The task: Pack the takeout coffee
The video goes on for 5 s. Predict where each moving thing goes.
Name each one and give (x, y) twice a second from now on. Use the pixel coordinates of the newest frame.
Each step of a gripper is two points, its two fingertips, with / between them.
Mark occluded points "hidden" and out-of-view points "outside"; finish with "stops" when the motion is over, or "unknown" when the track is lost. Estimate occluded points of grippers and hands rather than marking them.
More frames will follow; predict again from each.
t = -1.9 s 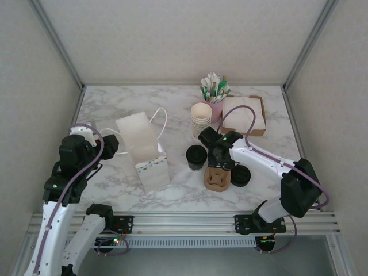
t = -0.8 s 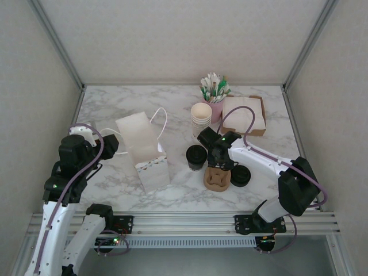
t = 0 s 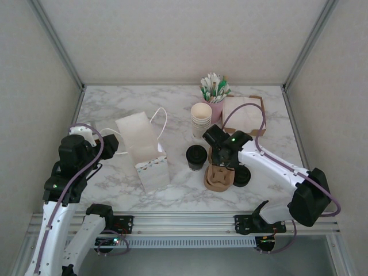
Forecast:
patterned paper bag: (145, 152) (145, 152) (145, 152) (146, 152) (150, 152) stops
brown pulp cup carrier: (221, 162) (210, 139) (191, 121) (167, 115) (158, 114) (154, 115) (149, 115) (149, 123) (149, 127) (146, 126) (146, 135)
left gripper: (115, 141)/(117, 150) (118, 140)/(119, 148) (121, 138)/(122, 146) (124, 134)/(126, 142) (129, 131)/(131, 138) (133, 131)/(136, 136) (133, 132)/(136, 136) (132, 132)/(135, 137) (132, 132)/(134, 137) stops
right gripper: (219, 164)/(224, 164) (207, 141)/(212, 141) (188, 124)/(193, 123) (165, 119)/(170, 118) (157, 118)/(161, 117) (152, 119)/(157, 118) (147, 120)/(152, 118) (147, 127)/(152, 126) (147, 130)/(151, 129) (144, 129)/(148, 128) (144, 138)/(149, 137)

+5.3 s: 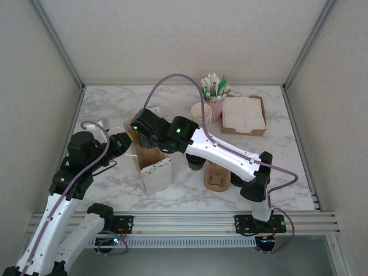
brown pulp cup carrier: (145, 144) (145, 150) (145, 154) (146, 155) (146, 155) (147, 156) stops
left gripper: (130, 135)/(132, 140) (128, 136)/(132, 144) (128, 133)/(132, 143) (126, 130)/(131, 140) (119, 131)/(122, 141) (118, 136)/(122, 146) (118, 141)/(122, 151) (122, 142)/(126, 151) (126, 141)/(130, 150) (127, 139)/(131, 149) (129, 138)/(133, 147)
right gripper: (144, 144)/(148, 143) (141, 146)/(152, 144) (141, 146)/(153, 144) (142, 145)/(154, 143) (142, 145)/(154, 144) (146, 146)/(157, 145) (149, 146)/(161, 145) (152, 147)/(163, 146) (156, 148)/(167, 147) (168, 148)/(179, 147) (179, 147)/(191, 147)

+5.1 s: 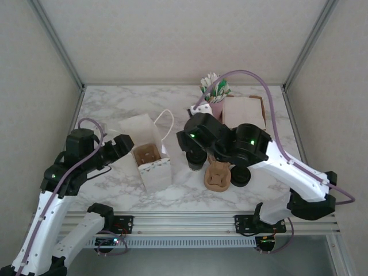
patterned paper bag: (147, 152) (147, 152) (147, 152) (147, 152) (147, 152) (147, 152) (147, 152) (147, 152) (147, 152) (149, 154) (158, 148)
black lidded coffee cup: (196, 158) (196, 158) (196, 158) (196, 158) (196, 158) (196, 157) (195, 156) (195, 154) (195, 152) (201, 139) (208, 125)
left gripper: (129, 137)/(133, 147) (122, 126)/(125, 136) (121, 116)/(123, 126) (120, 110)/(123, 120) (121, 110)/(125, 120) (111, 111)/(115, 120) (108, 124)/(111, 132) (117, 144)/(117, 155) (126, 164)/(122, 177) (138, 173)/(132, 185) (155, 171)/(151, 181)
right gripper: (182, 147)/(194, 147) (188, 155)/(202, 155) (187, 160)/(204, 159) (186, 162)/(204, 161) (186, 163)/(204, 162) (187, 163)/(203, 162) (187, 161)/(203, 160) (187, 159)/(203, 158) (187, 157)/(203, 156) (193, 144)/(209, 143) (201, 131)/(215, 130)

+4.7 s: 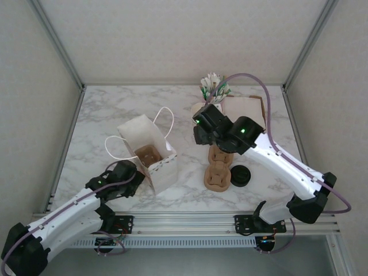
patterned paper bag: (149, 154) (162, 145) (163, 145) (163, 146) (163, 146) (163, 146) (163, 146) (163, 146) (163, 147) stops
black lidded coffee cup: (204, 133) (209, 122) (193, 122) (175, 124) (159, 126) (157, 129) (157, 133) (159, 138) (160, 142) (160, 144) hidden
left gripper: (142, 175)/(135, 187) (161, 169)/(159, 179) (149, 158)/(149, 167) (135, 146)/(137, 156) (125, 134)/(128, 144) (137, 122)/(139, 131) (138, 119)/(139, 127) (133, 117)/(134, 126) (128, 117)/(130, 125) (125, 118)/(127, 126) (126, 119)/(128, 127)
right gripper: (196, 139)/(211, 138) (204, 127)/(217, 127) (188, 125)/(200, 129) (170, 123)/(180, 131) (155, 122)/(163, 134) (152, 126)/(161, 138) (151, 130)/(161, 141) (153, 136)/(163, 145) (154, 139)/(165, 148) (154, 141)/(165, 150) (152, 143)/(164, 151)

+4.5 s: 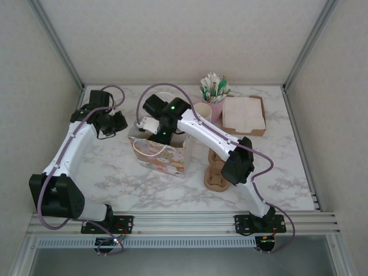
patterned paper bag: (161, 147) (160, 148) (160, 148) (159, 148) (159, 149) (160, 150) (163, 150) (168, 150) (170, 151) stops
brown pulp cup carrier: hidden hidden hidden (162, 154) (162, 154) (163, 155) (164, 156) (169, 157) (171, 157) stops
black lidded coffee cup: (160, 144) hidden hidden hidden hidden hidden hidden hidden hidden (164, 147) (165, 150)
right gripper: (154, 141)/(165, 150) (152, 143)/(164, 151) (151, 145)/(163, 153) (150, 146)/(162, 154) (150, 147)/(162, 155) (151, 147)/(163, 156) (154, 147)/(166, 156) (156, 146)/(168, 154) (157, 144)/(169, 153) (158, 144)/(170, 153) (159, 146)/(171, 155)

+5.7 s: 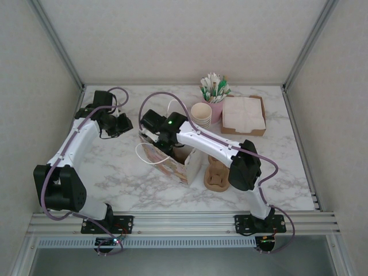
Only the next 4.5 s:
patterned paper bag: (171, 153) (171, 152) (175, 152) (176, 152) (177, 151) stops
black lidded coffee cup: (165, 151) (164, 145) (171, 149) (173, 149) (176, 149) stops
left gripper: (131, 121)/(132, 128) (131, 121)/(132, 128) (131, 121)/(132, 128) (133, 119)/(135, 126) (136, 117)/(138, 123) (139, 114)/(141, 121) (144, 117)/(145, 123) (146, 118)/(147, 124) stops
right gripper: (159, 148)/(171, 156) (158, 142)/(170, 151) (164, 146)/(177, 152) (167, 147)/(180, 150) (170, 149)/(182, 149) (173, 150)/(185, 147) stops

